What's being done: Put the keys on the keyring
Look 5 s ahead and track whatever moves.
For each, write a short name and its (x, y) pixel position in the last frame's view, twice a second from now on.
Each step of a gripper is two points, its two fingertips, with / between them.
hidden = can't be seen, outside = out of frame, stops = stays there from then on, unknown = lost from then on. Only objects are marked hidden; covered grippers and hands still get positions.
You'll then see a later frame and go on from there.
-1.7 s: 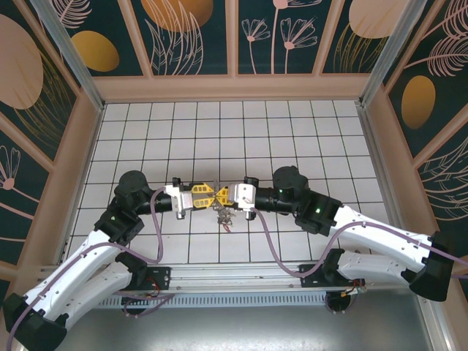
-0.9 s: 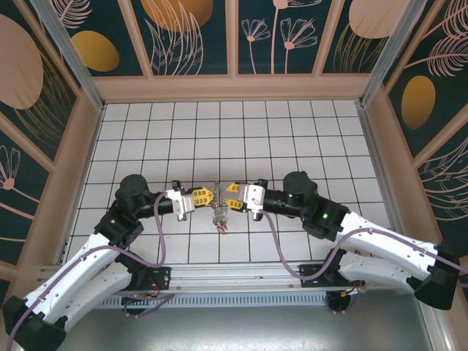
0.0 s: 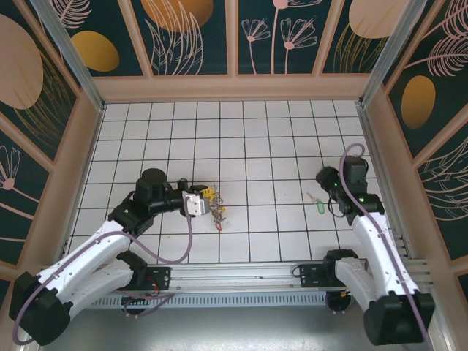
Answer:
large metal keyring with keys: (216, 205) (219, 205) (221, 205) (220, 206) (220, 206) (220, 206) (220, 204) (215, 199) (215, 199) (215, 200) (206, 173)
robot's left gripper: (214, 192)/(214, 193) (216, 195)/(216, 196) (217, 195)/(217, 196) (216, 195)/(216, 196) (216, 195)/(216, 196) (217, 196)/(217, 197) (217, 193)/(217, 194) (212, 189)/(212, 190) (211, 188)/(211, 189) (211, 189)/(211, 190) (205, 167)/(205, 168)
robot's right gripper: (322, 173)/(330, 180) (324, 194)/(327, 201) (323, 197)/(322, 205) (321, 196)/(321, 202) (321, 194)/(320, 202) (319, 184)/(320, 191) (321, 158)/(327, 162) (319, 192)/(324, 200) (319, 196)/(320, 202) (319, 201)/(319, 201) (302, 191)/(302, 191)

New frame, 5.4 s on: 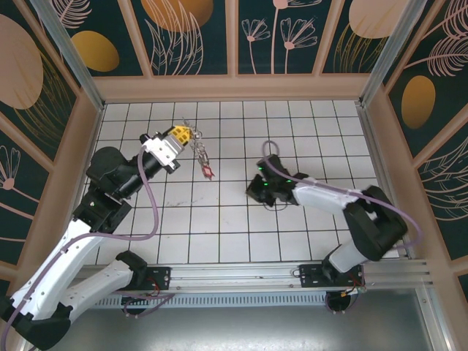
large metal keyring with keys: (197, 146) (181, 143) (183, 148) (192, 160) (201, 172) (212, 186) (220, 196) (220, 199) (220, 200) (221, 196) (221, 201)
key with green tag: hidden (178, 205) (192, 205) (195, 204) (197, 203) stops
robot's left gripper: (187, 129)/(188, 129) (173, 122)/(174, 122) (177, 132)/(178, 132) (184, 141)/(184, 142) (192, 154)/(192, 155) (208, 174)/(209, 174) (215, 186)/(215, 187) (216, 185)/(216, 186) (219, 186)/(219, 187) (217, 181)/(218, 188) (217, 181)/(217, 186)
robot's right gripper: (249, 193)/(249, 193) (182, 199)/(182, 199) (193, 199)/(193, 199) (196, 196)/(200, 196) (217, 174)/(222, 175) (253, 157)/(257, 155) (228, 183)/(229, 175) (222, 190)/(221, 183) (220, 189)/(220, 186) (224, 187)/(224, 187) (225, 191)/(225, 191)

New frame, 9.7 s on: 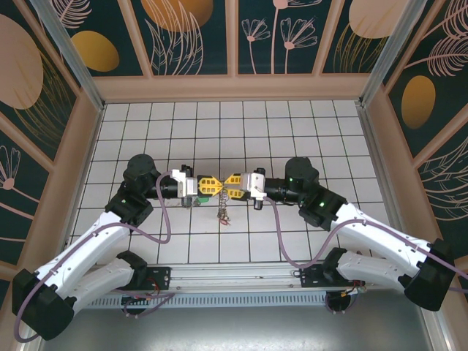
large metal keyring with keys: (222, 199) (223, 199) (224, 198) (229, 198) (238, 200) (242, 210) (241, 208) (243, 207) stops
robot's left gripper: (222, 187)/(222, 187) (222, 186)/(222, 187) (223, 187)/(223, 187) (219, 179)/(220, 191) (197, 165)/(211, 184) (188, 188)/(200, 189) (188, 194)/(198, 192) (193, 196)/(201, 193) (193, 197)/(199, 194) (192, 202)/(198, 200) (193, 200)/(196, 199)
robot's right gripper: (224, 190)/(225, 184) (225, 188)/(225, 186) (226, 188)/(226, 187) (229, 186)/(229, 186) (239, 192)/(239, 192) (246, 201)/(246, 201) (245, 201)/(245, 200) (245, 199)/(245, 198) (247, 196)/(247, 196) stops

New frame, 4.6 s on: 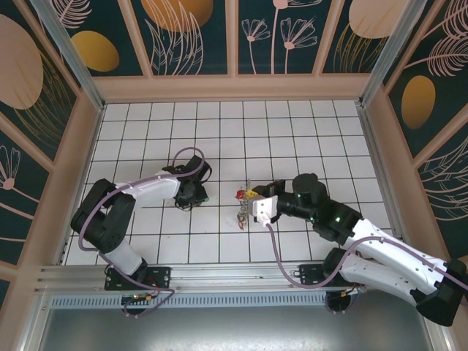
large metal keyring with keys: (244, 204) (244, 205) (243, 205) (243, 205) (237, 210) (232, 212) (230, 211) (229, 211) (229, 212) stops
key with green tag: (198, 202) (201, 194) (203, 185) (205, 177) (214, 185) (222, 192) (222, 199) (223, 202) stops
robot's left gripper: (193, 202)/(198, 200) (193, 200)/(195, 199) (192, 197)/(192, 197) (204, 175)/(204, 175) (216, 180)/(217, 180) (220, 189)/(220, 190) (221, 197)/(221, 198) (222, 202)/(222, 203) (223, 201)/(222, 202) (223, 204)/(222, 205) (223, 205)/(222, 206)
robot's right gripper: (247, 194)/(247, 194) (248, 193)/(248, 193) (248, 193)/(248, 193) (246, 197)/(246, 197) (237, 204)/(237, 203) (233, 204)/(233, 204) (233, 203)/(233, 203) (231, 202)/(231, 202) (230, 204)/(230, 204) stops

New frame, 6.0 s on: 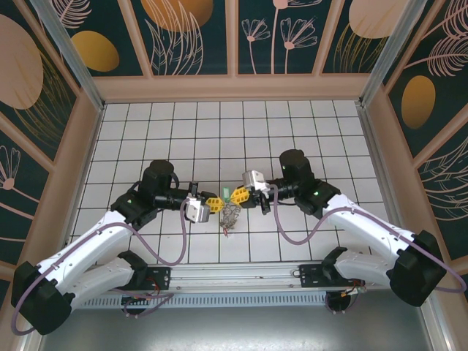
large metal keyring with keys: (230, 214) (229, 214) (227, 214) (223, 213) (222, 215) (224, 216) (224, 214) (224, 214) (223, 216) (221, 217) (217, 217)
robot's left gripper: (224, 205)/(224, 205) (225, 200)/(225, 208) (216, 190)/(217, 202) (218, 191)/(219, 200) (216, 182)/(218, 198) (223, 175)/(224, 190) (210, 189)/(210, 189) (214, 203)/(214, 211) (216, 201)/(216, 212) (217, 197)/(217, 209) (216, 200)/(216, 206)
robot's right gripper: (232, 200)/(231, 199) (227, 199)/(227, 199) (227, 200)/(227, 200) (225, 202)/(225, 201) (225, 203)/(225, 203) (225, 204)/(225, 204) (227, 201)/(227, 201) (226, 201)/(226, 201) (223, 202)/(223, 202) (219, 204)/(219, 204) (219, 203)/(219, 203)

